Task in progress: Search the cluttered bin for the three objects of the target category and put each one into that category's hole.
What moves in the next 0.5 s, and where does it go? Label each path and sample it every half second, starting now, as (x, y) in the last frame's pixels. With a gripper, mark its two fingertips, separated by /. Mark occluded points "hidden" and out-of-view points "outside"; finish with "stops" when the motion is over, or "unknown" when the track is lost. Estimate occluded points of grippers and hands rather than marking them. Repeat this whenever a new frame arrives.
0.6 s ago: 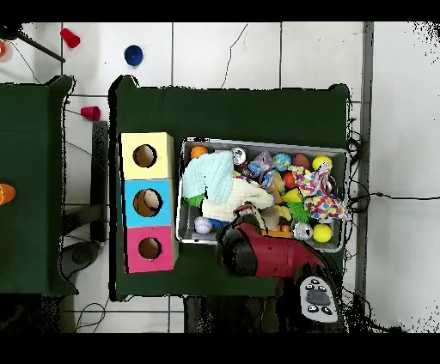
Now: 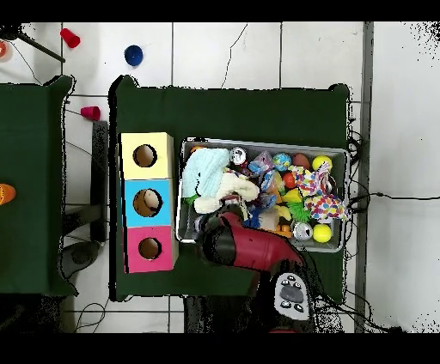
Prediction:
cream cloth: (227, 192) (220, 178)
robot gripper: (225, 194)/(239, 193) (211, 181)/(225, 179)

